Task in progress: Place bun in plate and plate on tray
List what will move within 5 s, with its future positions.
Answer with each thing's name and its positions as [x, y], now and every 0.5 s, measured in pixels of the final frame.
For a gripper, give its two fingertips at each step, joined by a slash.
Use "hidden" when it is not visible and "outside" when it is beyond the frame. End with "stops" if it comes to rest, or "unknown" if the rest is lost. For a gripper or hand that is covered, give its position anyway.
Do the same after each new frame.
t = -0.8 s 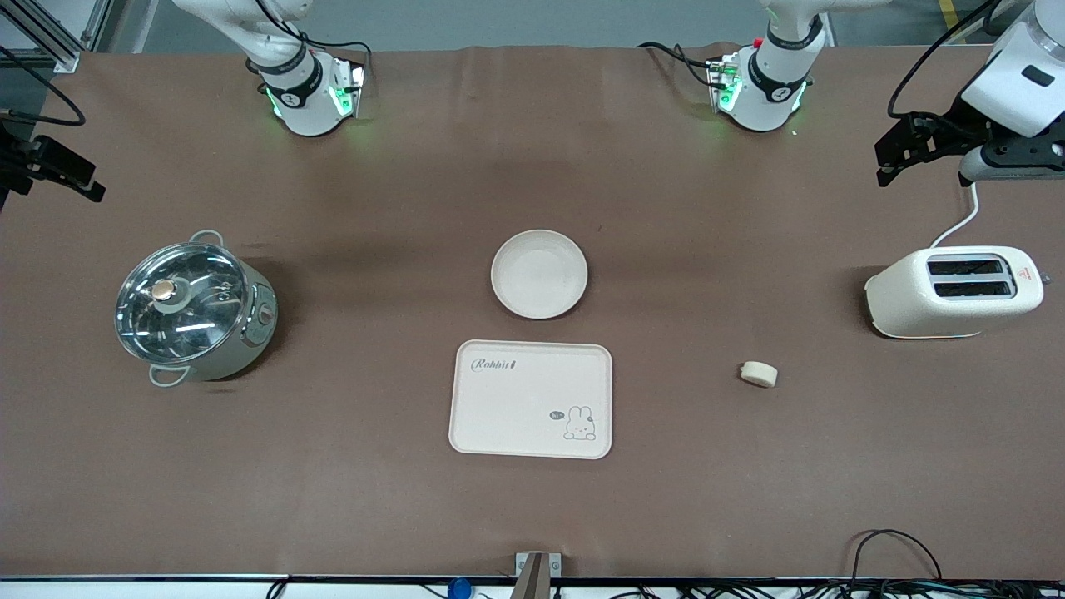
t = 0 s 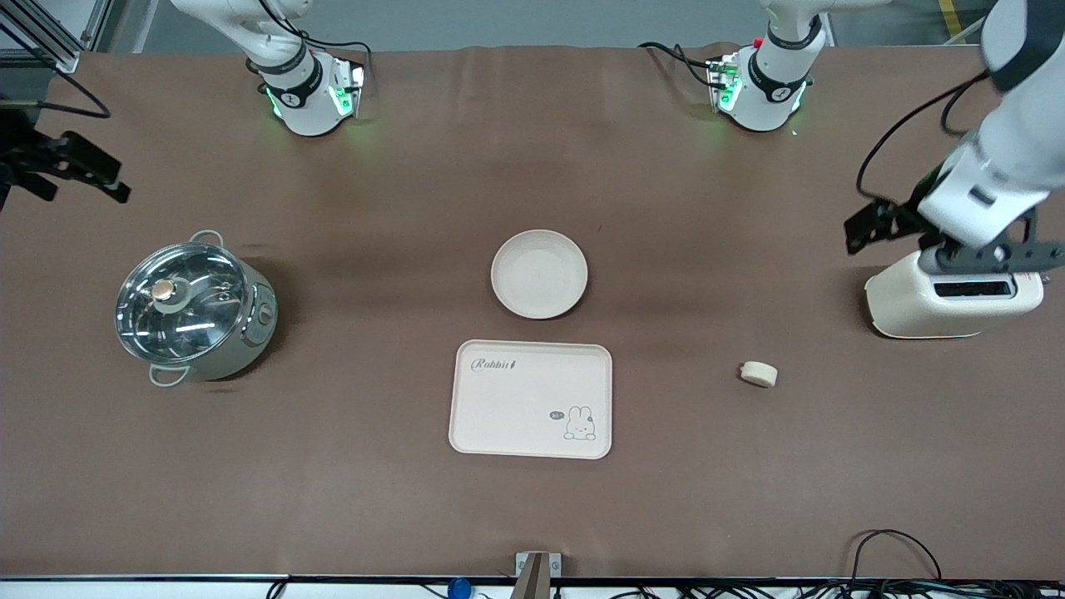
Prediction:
small white bun: [759, 374] [759, 374] [759, 374] [759, 374] [759, 374] hidden hidden hidden [553, 291] [554, 329] [542, 373]
round cream plate: [539, 275] [539, 275] [539, 275] [539, 275] [539, 275] [539, 275] [539, 275] [539, 275] [539, 275] [539, 310] [528, 354]
robot's left gripper: [852, 248]/[918, 247] [795, 326]/[843, 309] [758, 369]/[792, 342] [747, 385]/[774, 357] [748, 379]/[757, 370] [632, 346]/[640, 338] [545, 295]/[555, 287] [536, 295]/[559, 278] [557, 306]/[594, 278] [737, 321]/[791, 301] [869, 264]/[936, 255]
robot's right gripper: [59, 197]/[126, 198] [265, 259]/[319, 251] [414, 284]/[457, 280] [464, 277]/[502, 274] [472, 271]/[510, 267] [479, 271]/[507, 268] [489, 271]/[499, 270] [494, 271]/[495, 271] [494, 272]/[495, 272] [502, 295]/[503, 295] [468, 361]/[470, 361]

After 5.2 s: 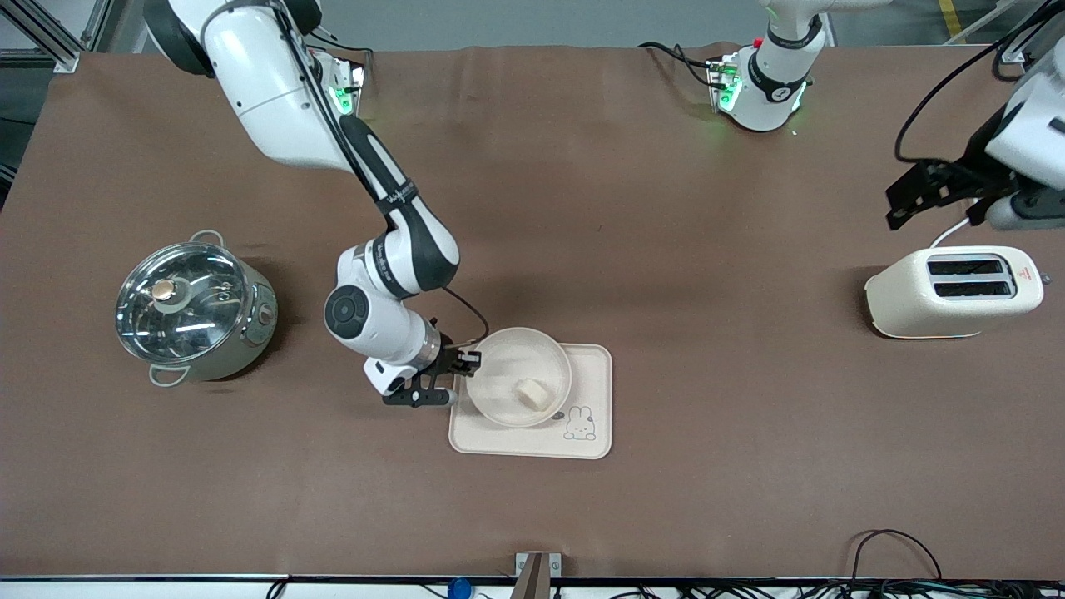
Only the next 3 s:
small white bun: [532, 394] [524, 413] [528, 420] [531, 426] stops
round cream plate: [519, 376] [512, 396] [517, 400] stops
robot's left gripper: [895, 223]/[969, 219] [911, 192]/[986, 193] [902, 193]/[977, 194] [894, 194]/[967, 197] stops
robot's right gripper: [468, 374]/[470, 374] [461, 390]/[462, 390] [474, 386]/[476, 387] [472, 395]/[477, 396] [459, 392]/[491, 399] [405, 384]/[445, 392] [236, 322]/[286, 327]

